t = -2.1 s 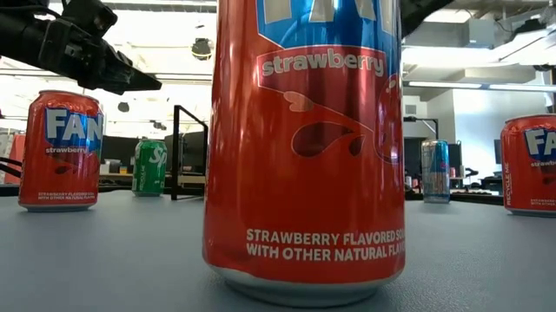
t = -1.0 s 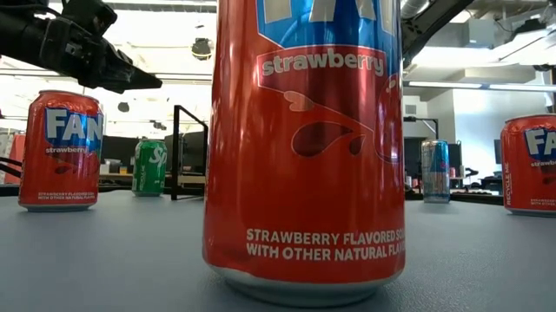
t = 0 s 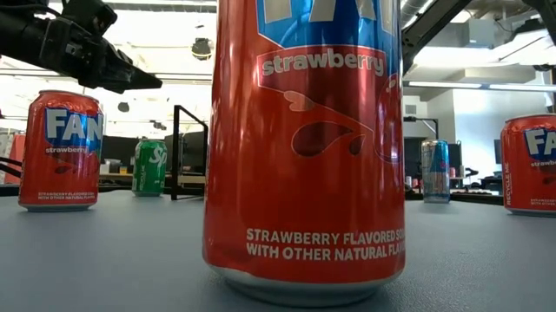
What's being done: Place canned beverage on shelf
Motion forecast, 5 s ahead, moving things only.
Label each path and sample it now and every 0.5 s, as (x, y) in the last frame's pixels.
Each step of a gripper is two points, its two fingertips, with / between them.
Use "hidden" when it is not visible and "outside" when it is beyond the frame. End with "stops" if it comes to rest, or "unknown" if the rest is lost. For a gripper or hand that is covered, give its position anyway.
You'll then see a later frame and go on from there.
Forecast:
robot's left gripper: (161, 82)/(160, 82) (160, 82)/(160, 82) (161, 82)/(160, 82) (160, 83)/(159, 83) (160, 83)/(160, 82) (161, 83)/(160, 83) (161, 83)/(160, 83) (160, 83)/(160, 82) (160, 83)/(160, 82) (132, 63)/(130, 62) (121, 53)/(101, 41)
robot's right gripper: (265, 120)/(267, 124) (275, 124)/(277, 127) (276, 118)/(279, 122) (278, 127)/(282, 131) (277, 128)/(281, 132) (275, 127)/(279, 131) (275, 127)/(280, 132) (275, 126)/(280, 131) (276, 104)/(281, 109) (286, 42)/(280, 51) (281, 39)/(274, 46)

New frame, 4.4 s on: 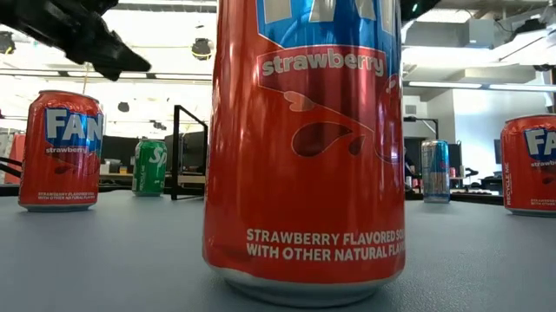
red strawberry Fanta can: (61, 151) (61, 151) (61, 151) (61, 151) (63, 151) (62, 152) (56, 152) (62, 145) (99, 115) (159, 113) hidden
robot's left gripper: (146, 67)/(144, 66) (122, 49)/(109, 41) (116, 63)/(68, 43) (117, 95)/(76, 89) (102, 117)/(62, 110) (90, 126)/(52, 116) (85, 124)/(50, 116) (98, 106)/(63, 98) (128, 78)/(100, 69) (212, 63)/(198, 56) (286, 89)/(283, 85)
robot's right gripper: (283, 49)/(279, 58) (281, 39)/(274, 45) (288, 35)/(277, 45) (291, 41)/(280, 47) (292, 48)/(282, 54) (292, 47)/(283, 54) (292, 47)/(283, 53) (292, 47)/(282, 53) (293, 48)/(283, 55) (299, 73)/(292, 77) (313, 97)/(310, 103)

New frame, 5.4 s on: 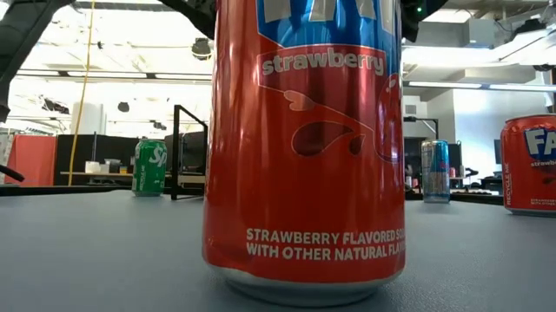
robot's left gripper: (296, 117)/(298, 114) (285, 126)/(289, 123) (285, 129)/(290, 125) (287, 114)/(292, 108) (267, 62)/(272, 55) (218, 25)/(214, 16) (188, 53)/(174, 45) (181, 63)/(168, 56) stops
robot's right gripper: (315, 96)/(312, 103) (313, 91)/(309, 99) (312, 91)/(309, 99) (313, 92)/(309, 99) (308, 86)/(306, 95) (273, 72)/(273, 81) (267, 83)/(270, 92) (278, 102)/(288, 109) (267, 120)/(278, 127) (264, 117)/(275, 125) (265, 122)/(278, 131)

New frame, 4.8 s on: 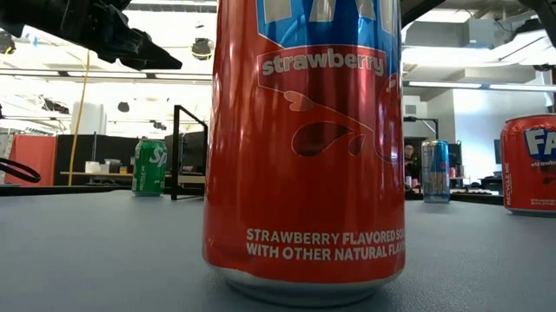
robot's right gripper: (266, 119)/(279, 128) (264, 136)/(278, 141) (270, 138)/(282, 141) (308, 121)/(321, 123) (318, 137)/(335, 136) (315, 140)/(331, 140) (311, 145)/(328, 144) (306, 144)/(326, 143) (302, 127)/(321, 126) (310, 113)/(314, 113) (315, 118)/(318, 120)

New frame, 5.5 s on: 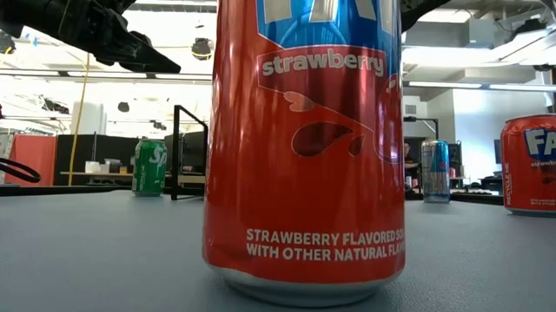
robot's right gripper: (313, 123)/(316, 125) (315, 134)/(320, 136) (315, 136)/(323, 139) (318, 138)/(326, 140) (318, 139)/(329, 141) (322, 141)/(334, 143) (326, 143)/(338, 144) (329, 144)/(340, 144) (325, 142)/(339, 142) (311, 109)/(326, 111) (303, 31)/(310, 41)

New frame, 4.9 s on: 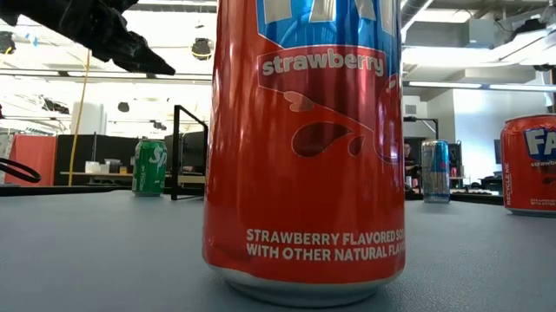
robot's left gripper: (175, 69)/(166, 63) (172, 70)/(157, 60) (174, 80)/(156, 71) (180, 86)/(162, 79) (179, 86)/(162, 80) (177, 89)/(160, 83) stops
robot's right gripper: (300, 52)/(310, 59) (335, 7)/(328, 16) (376, 80)/(379, 80) (451, 116)/(459, 106) (470, 123)/(480, 115) (513, 117)/(511, 115) (526, 116)/(526, 119) (531, 129)/(529, 133) (528, 122)/(527, 130) (531, 120)/(529, 129) (534, 133)/(528, 136)

